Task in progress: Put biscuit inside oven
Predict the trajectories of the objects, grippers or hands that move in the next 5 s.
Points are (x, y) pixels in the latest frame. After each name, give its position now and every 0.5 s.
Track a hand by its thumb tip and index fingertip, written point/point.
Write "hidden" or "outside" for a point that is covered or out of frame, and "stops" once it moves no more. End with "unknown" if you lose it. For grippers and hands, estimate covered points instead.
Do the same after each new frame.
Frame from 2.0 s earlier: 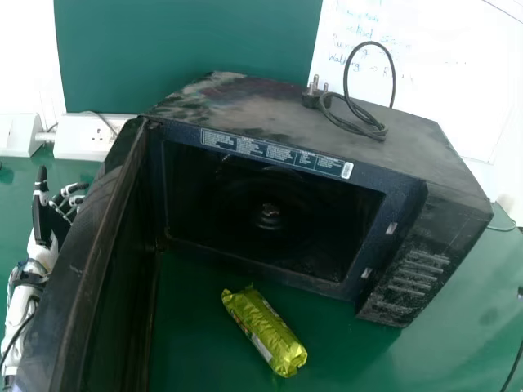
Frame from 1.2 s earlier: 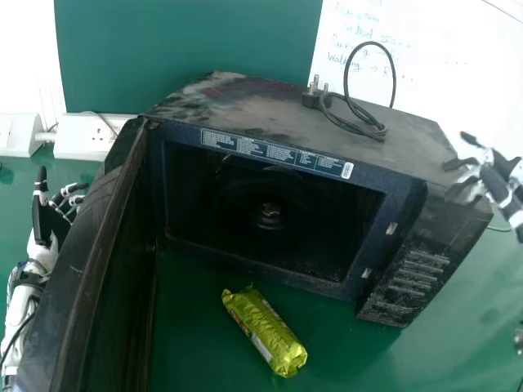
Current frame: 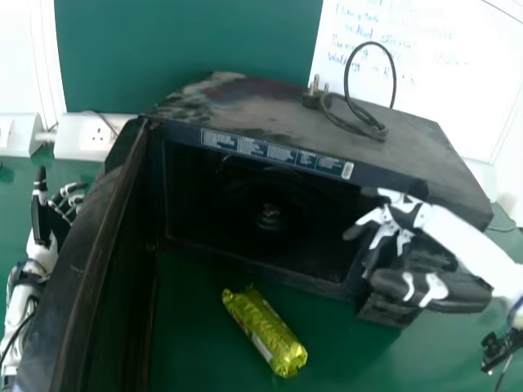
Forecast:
left robot hand: (41, 167)/(86, 185) (41, 167)/(86, 185) (41, 167)/(86, 185) (43, 167)/(88, 185) (45, 166)/(91, 184) stops
right robot hand: (372, 278)/(344, 237) (347, 297)/(325, 247) (322, 312)/(311, 255) (301, 324)/(303, 266) (286, 328)/(303, 276) (276, 326)/(309, 284) (257, 333)/(297, 297) (230, 346)/(272, 305) (233, 342)/(274, 308) (239, 346)/(279, 314) (245, 352)/(284, 320)

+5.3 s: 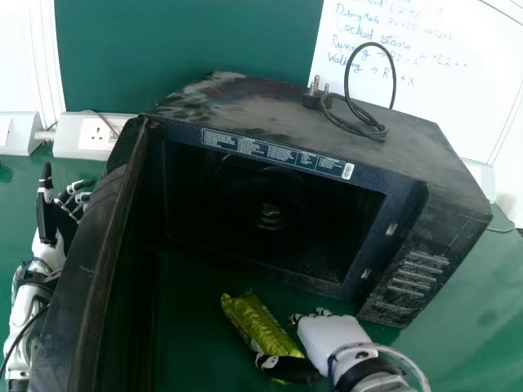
yellow-green biscuit packet: (262, 336) (256, 339) (254, 340) (254, 340) (254, 340) (254, 340) (255, 333) (256, 327) (262, 327) (271, 303) (275, 263)
right robot hand: (248, 356)/(288, 324) (232, 359)/(273, 327) (229, 356)/(269, 323) (230, 355)/(268, 320) (230, 358)/(267, 323) (231, 350)/(268, 320) (238, 335)/(267, 314) (243, 326)/(266, 310) (249, 324)/(273, 309) (258, 300)/(285, 285) (264, 259)/(291, 245)

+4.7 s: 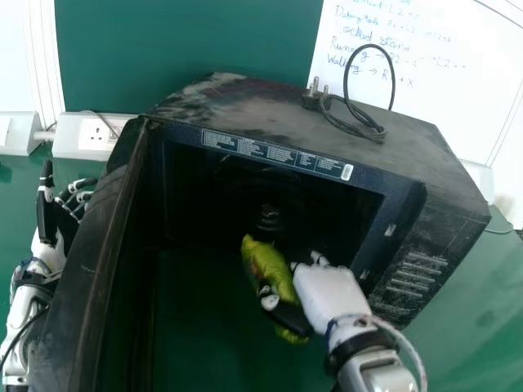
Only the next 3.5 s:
yellow-green biscuit packet: (275, 288) (275, 247) (266, 223) (252, 211) (252, 207) (253, 204) (251, 198) (248, 212)
right robot hand: (262, 285)/(289, 269) (265, 242)/(292, 229) (254, 218)/(281, 205) (239, 210)/(261, 194) (240, 207)/(261, 191) (242, 204)/(261, 188) (239, 197)/(259, 180) (235, 211)/(262, 187)

